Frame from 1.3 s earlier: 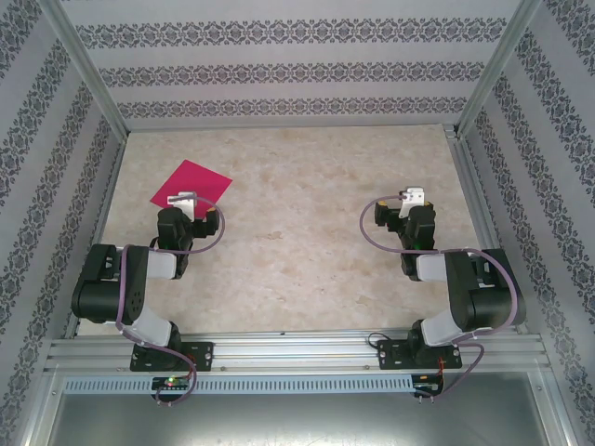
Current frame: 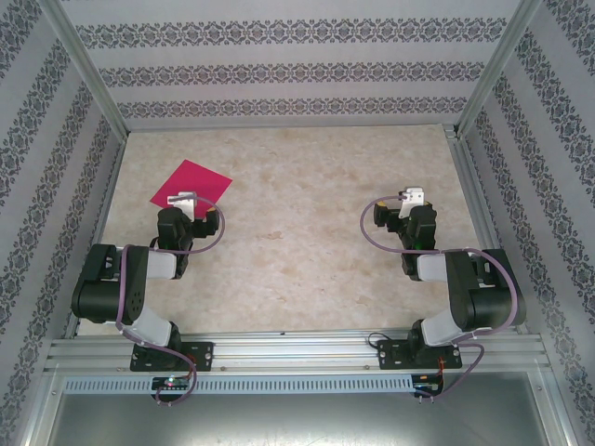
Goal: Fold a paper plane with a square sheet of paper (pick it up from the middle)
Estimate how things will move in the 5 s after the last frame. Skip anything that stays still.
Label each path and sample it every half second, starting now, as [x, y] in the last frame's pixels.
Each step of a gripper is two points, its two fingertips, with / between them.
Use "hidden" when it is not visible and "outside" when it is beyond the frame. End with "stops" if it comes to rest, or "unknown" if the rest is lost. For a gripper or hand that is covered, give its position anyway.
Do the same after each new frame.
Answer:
red square paper sheet: [192, 190] [192, 190] [192, 190] [192, 190] [195, 193] [238, 204] [265, 212] [267, 215] [268, 215] [285, 223] [297, 225]
robot's left gripper: [181, 208]/[212, 210] [175, 205]/[207, 205] [173, 180]/[203, 171] [194, 195]/[217, 181] [198, 209]/[220, 193] [245, 221]/[263, 203] [272, 231]/[291, 212] [191, 222]/[212, 199] [181, 233]/[206, 214] [191, 226]/[217, 213] [205, 227]/[231, 216]
robot's right gripper: [383, 202]/[414, 202] [381, 206]/[412, 205] [393, 174]/[424, 183] [350, 204]/[374, 216] [335, 205]/[358, 217] [328, 208]/[351, 221] [326, 213]/[350, 226] [273, 217]/[293, 223] [252, 233]/[273, 236] [285, 249]/[306, 248] [285, 226]/[305, 227]

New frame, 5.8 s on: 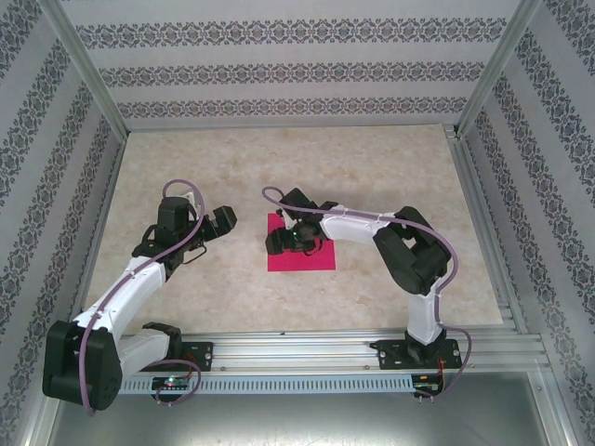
red square paper sheet: [300, 242] [306, 245] [306, 245] [306, 245] [306, 245] [306, 245] [301, 241] [290, 231] [283, 226] [290, 237] [293, 237]
robot's left gripper: [205, 225]/[232, 215] [225, 225]/[249, 215] [235, 232]/[259, 222] [234, 231]/[258, 222] [234, 231]/[258, 222] [234, 231]/[258, 222] [234, 231]/[258, 222] [233, 229]/[257, 220] [230, 226]/[255, 217] [236, 231]/[260, 222] [267, 239]/[282, 232]
robot's right gripper: [272, 251]/[292, 249] [283, 239]/[308, 236] [288, 236]/[319, 231] [289, 244]/[319, 240] [288, 246]/[318, 242] [289, 246]/[317, 242] [291, 244]/[315, 242] [293, 239]/[303, 238] [284, 221]/[292, 226] [291, 234]/[304, 242] [294, 231]/[308, 240]

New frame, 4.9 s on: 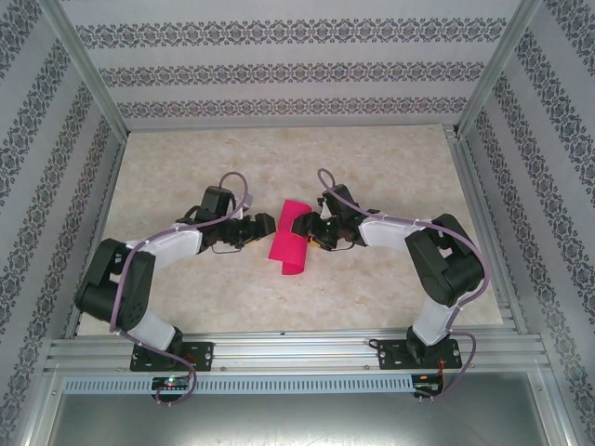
red square paper sheet: [292, 237] [295, 239] [297, 239] [297, 238] [296, 239] [295, 230] [292, 228] [297, 234] [303, 237] stops
robot's left gripper: [260, 237]/[277, 229] [283, 240]/[287, 237] [289, 236]/[289, 236] [288, 235]/[289, 234] [284, 241]/[285, 240] [273, 233]/[281, 228] [260, 232]/[270, 227] [260, 236]/[271, 231] stops
robot's right gripper: [294, 231]/[308, 240] [297, 235]/[311, 244] [298, 231]/[311, 240] [297, 233]/[310, 243] [293, 232]/[304, 240] [295, 228]/[302, 233] [292, 216]/[299, 223] [296, 229]/[309, 236] [302, 234]/[320, 241] [308, 236]/[327, 242] [303, 236]/[323, 241]

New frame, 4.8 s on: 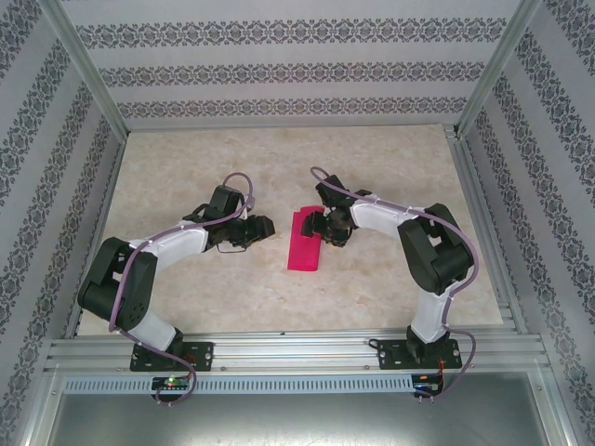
robot's left gripper: [264, 237]/[275, 232] [265, 237]/[275, 232] [265, 238]/[275, 233] [265, 238]/[275, 233] [274, 235]/[276, 234] [290, 236]/[290, 235] [294, 236]/[295, 236] [293, 238]/[294, 237] [293, 239]/[294, 239] [293, 239]/[294, 239] [279, 220]/[285, 217]

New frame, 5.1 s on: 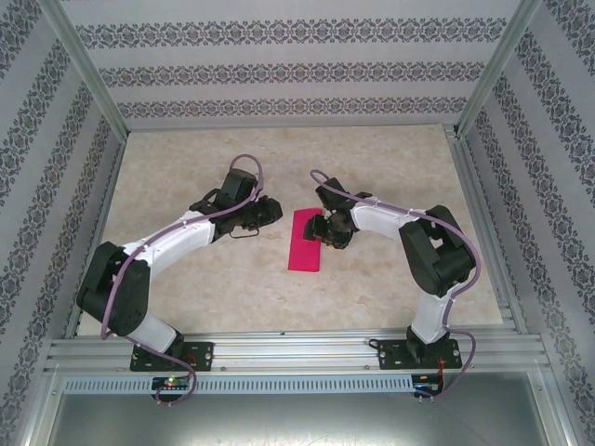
robot's left gripper: [275, 215]/[281, 213] [268, 224]/[274, 222] [270, 229]/[276, 227] [289, 232]/[289, 232] [295, 239]/[296, 239] stops
robot's right gripper: [310, 238]/[328, 244] [310, 239]/[329, 244] [310, 239]/[329, 244] [310, 240]/[329, 245] [310, 240]/[329, 244] [309, 239]/[329, 244] [318, 217]/[324, 220] [309, 237]/[309, 237] [315, 247]/[316, 247] [316, 246]/[316, 246] [315, 252]/[316, 252]

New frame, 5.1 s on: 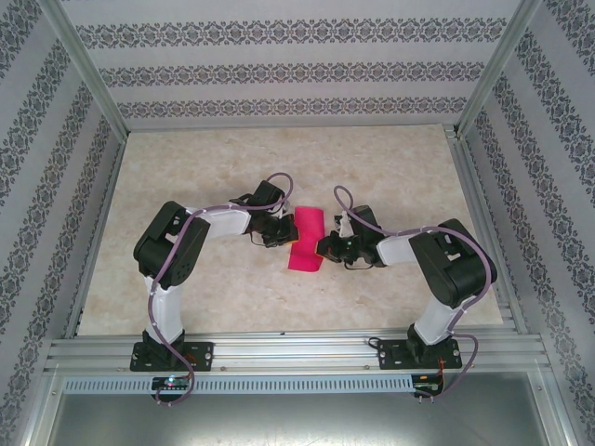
robot's right gripper: [315, 252]/[316, 252] [311, 251]/[311, 251] [312, 259]/[313, 260] [313, 266]/[314, 266] [313, 265]/[313, 265] [315, 270]/[316, 271] [316, 231]/[317, 231] [317, 241]/[318, 241] [314, 225]/[315, 226] [317, 231]/[318, 232] [317, 216]/[318, 216]

